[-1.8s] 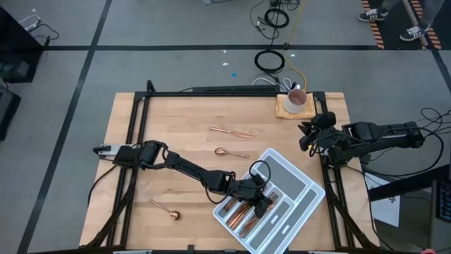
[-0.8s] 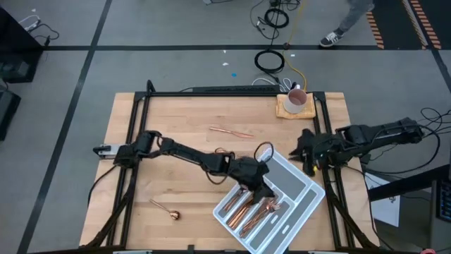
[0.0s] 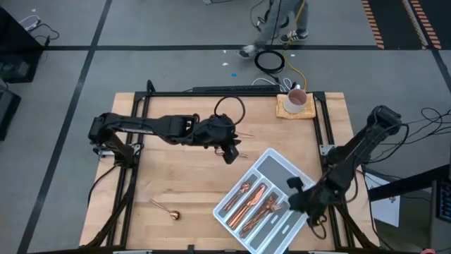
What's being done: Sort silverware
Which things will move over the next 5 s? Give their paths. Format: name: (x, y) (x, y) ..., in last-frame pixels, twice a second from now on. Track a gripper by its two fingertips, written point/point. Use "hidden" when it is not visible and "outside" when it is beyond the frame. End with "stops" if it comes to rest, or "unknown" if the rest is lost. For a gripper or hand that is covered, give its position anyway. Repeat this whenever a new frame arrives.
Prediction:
robot's left gripper: (238, 136)/(241, 141) (236, 136)/(239, 142) (230, 138)/(233, 144) (225, 132)/(228, 137) (197, 113)/(200, 119) (172, 103)/(175, 109) (164, 102)/(167, 108) (166, 109)/(169, 114) stops
robot's right gripper: (289, 209)/(289, 209) (282, 213)/(282, 213) (274, 205)/(274, 205) (266, 165)/(266, 165) (237, 150)/(240, 143) (223, 154)/(225, 147) (224, 150)/(227, 144) (224, 152)/(224, 152) (219, 146)/(219, 146) (224, 157)/(227, 149) (224, 153)/(226, 150)

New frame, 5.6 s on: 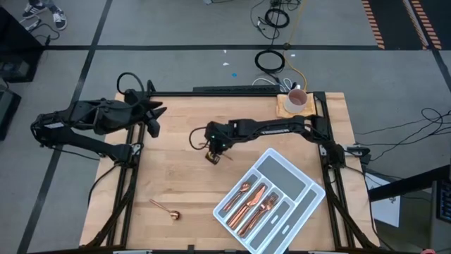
copper spoon: (216, 151) (218, 155) (220, 159) (227, 159) (233, 156) (230, 153) (226, 153) (224, 151) (223, 152) stops
robot's left gripper: (163, 103)/(167, 108) (179, 113)/(181, 118) (207, 124)/(208, 131) (207, 133)/(207, 141) (210, 138)/(210, 146) (209, 135)/(210, 143) (207, 133)/(209, 141) (206, 137)/(208, 144) (207, 138)/(208, 146) (208, 142)/(209, 149) (208, 144)/(209, 152)
robot's right gripper: (211, 149)/(211, 149) (207, 142)/(207, 142) (215, 158)/(215, 158) (234, 156)/(234, 156) (231, 152)/(231, 152) (224, 153)/(224, 153) (225, 151)/(225, 151) (221, 148)/(221, 148) (219, 152)/(219, 152) stops

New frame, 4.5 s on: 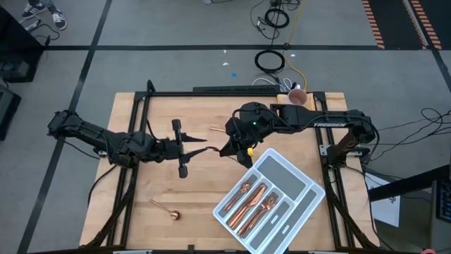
copper spoon: (223, 154) (222, 154) (222, 154) (223, 154) (222, 154) (221, 153) (223, 152) (230, 152) (235, 159) (236, 171) (238, 183)
robot's left gripper: (208, 142)/(209, 149) (208, 144)/(209, 152) (211, 147)/(212, 153) (210, 145)/(211, 151) (211, 147)/(211, 150) (211, 146)/(211, 146) (211, 142)/(211, 142) (213, 138)/(213, 138) (238, 142)/(238, 142) (246, 145)/(246, 145) (236, 162)/(236, 162)
robot's right gripper: (221, 154)/(221, 154) (219, 154)/(219, 153) (218, 153)/(218, 153) (220, 153)/(220, 153) (220, 154)/(220, 154) (219, 154)/(219, 154) (242, 157)/(241, 150) (283, 144)/(281, 137) (327, 138)/(322, 130) (354, 135)/(348, 130) (349, 140)/(343, 135)

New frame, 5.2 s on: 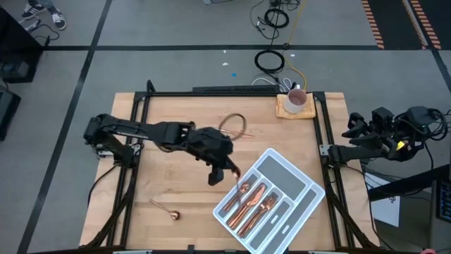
copper spoon: (238, 188) (236, 192) (235, 195) stops
robot's left gripper: (236, 168)/(236, 168) (237, 180)/(237, 180) (243, 183)/(243, 183) (247, 181)/(247, 182) (253, 170)/(252, 174) (240, 119)/(241, 124) (198, 113)/(200, 118) (174, 108)/(175, 113) (183, 125)/(184, 129) stops
robot's right gripper: (347, 141)/(341, 136) (345, 142)/(340, 137) (343, 143)/(338, 139) (342, 144)/(338, 139) (342, 144)/(338, 139) (291, 147)/(291, 142) (237, 131)/(240, 125) (226, 123)/(227, 117) (227, 131)/(229, 125) (227, 133)/(229, 128) (229, 131)/(229, 131)

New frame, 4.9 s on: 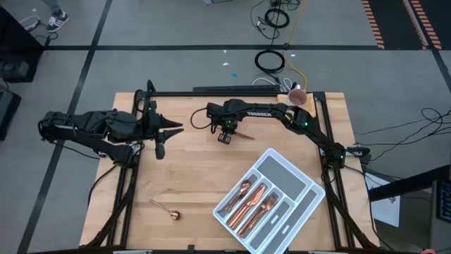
copper knife: (233, 133) (232, 141) (232, 141) (234, 140) (235, 139) (235, 139) (235, 139) (236, 139) (235, 141) stops
robot's left gripper: (184, 125)/(184, 130) (183, 124)/(184, 129) (185, 128)/(186, 133) (185, 128)/(186, 132) (185, 128)/(186, 132) (185, 128)/(186, 132) (185, 128)/(186, 132) (185, 128)/(186, 132) (183, 126)/(185, 130) (189, 134)/(190, 138) (204, 133)/(204, 136)
robot's right gripper: (229, 130)/(229, 130) (228, 134)/(228, 134) (227, 138)/(229, 130) (229, 135)/(229, 133) (227, 134)/(227, 134) (233, 139)/(235, 132) (229, 138)/(232, 131) (232, 135)/(232, 135) (229, 139)/(229, 139) (238, 124)/(238, 124) (264, 112)/(264, 112)

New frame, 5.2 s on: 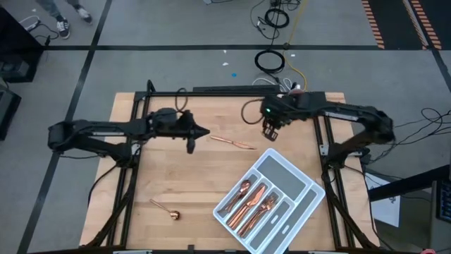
copper knife: (233, 143) (233, 143) (233, 143) (232, 144) (232, 146) (230, 146) (226, 144) (226, 143) (225, 143) (221, 139) (203, 130)
robot's left gripper: (210, 132)/(210, 132) (214, 134)/(214, 134) (210, 133)/(210, 133) (213, 136)/(213, 136) (211, 136)/(211, 136) (204, 137)/(204, 137) (199, 134)/(199, 134) (198, 135)/(198, 135) (198, 136)/(198, 136) (195, 133)/(195, 133) (182, 129)/(182, 129)
robot's right gripper: (270, 121)/(270, 121) (267, 126)/(267, 126) (264, 124)/(264, 124) (262, 123)/(262, 123) (261, 123)/(261, 123) (255, 131)/(256, 131) (248, 146)/(248, 144) (240, 148)/(242, 144) (234, 141)/(238, 134) stops

